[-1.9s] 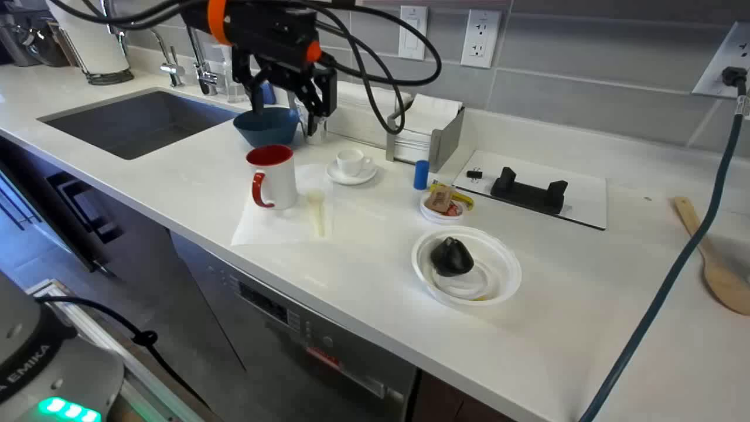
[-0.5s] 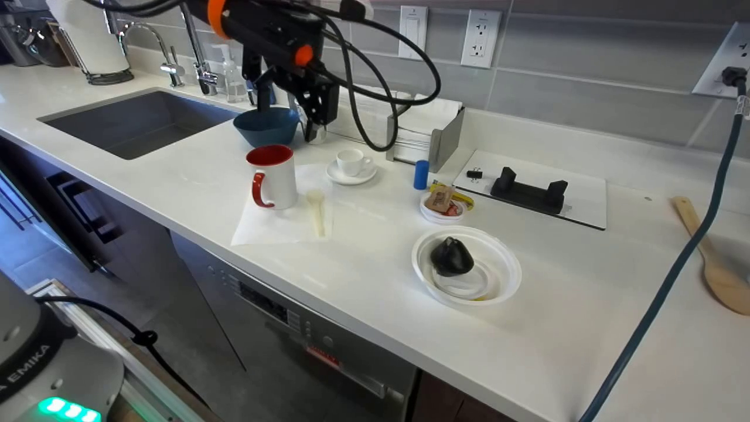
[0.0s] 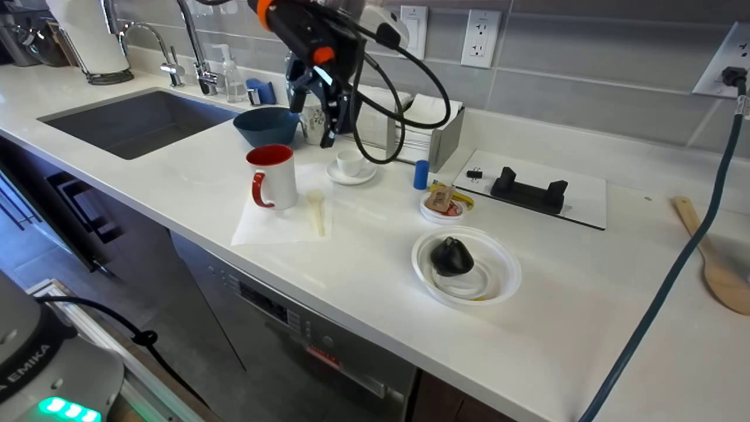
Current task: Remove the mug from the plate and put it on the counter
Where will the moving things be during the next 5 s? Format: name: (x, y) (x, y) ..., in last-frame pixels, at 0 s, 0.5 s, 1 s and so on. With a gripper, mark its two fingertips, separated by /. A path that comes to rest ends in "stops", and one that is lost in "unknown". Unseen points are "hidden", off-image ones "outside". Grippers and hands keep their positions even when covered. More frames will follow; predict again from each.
gripper: (326, 147)/(298, 115) (346, 143)/(333, 118) (364, 143)/(355, 120) (367, 149)/(358, 126) (373, 164)/(365, 141) (380, 166)/(373, 148) (376, 164)/(371, 151) (371, 162)/(367, 152) (369, 166)/(366, 158) stops

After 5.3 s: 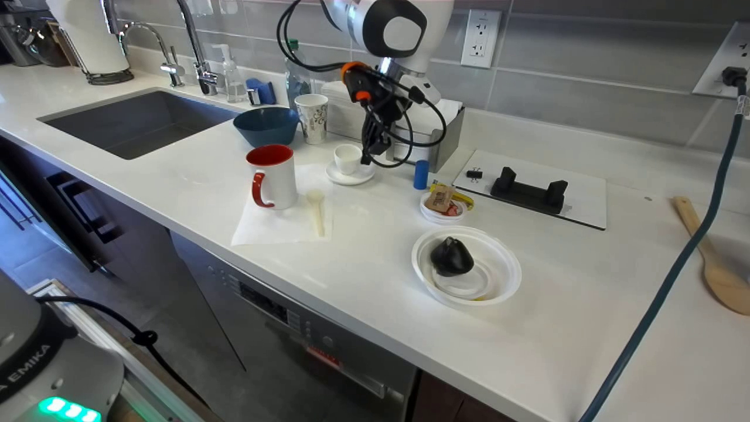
small white cup: (349, 158) (334, 135) (319, 131) (311, 135) (307, 143) (308, 150) (306, 153) stops
gripper: (366, 164)/(365, 161) (351, 141)/(350, 138) (335, 132)/(334, 130) (326, 141)/(325, 139) (325, 145)/(324, 143) (326, 150)/(324, 148) (321, 155)/(320, 154) (320, 156)/(318, 155) (328, 158)/(318, 150) (340, 141)/(324, 129) (336, 113)/(312, 106)

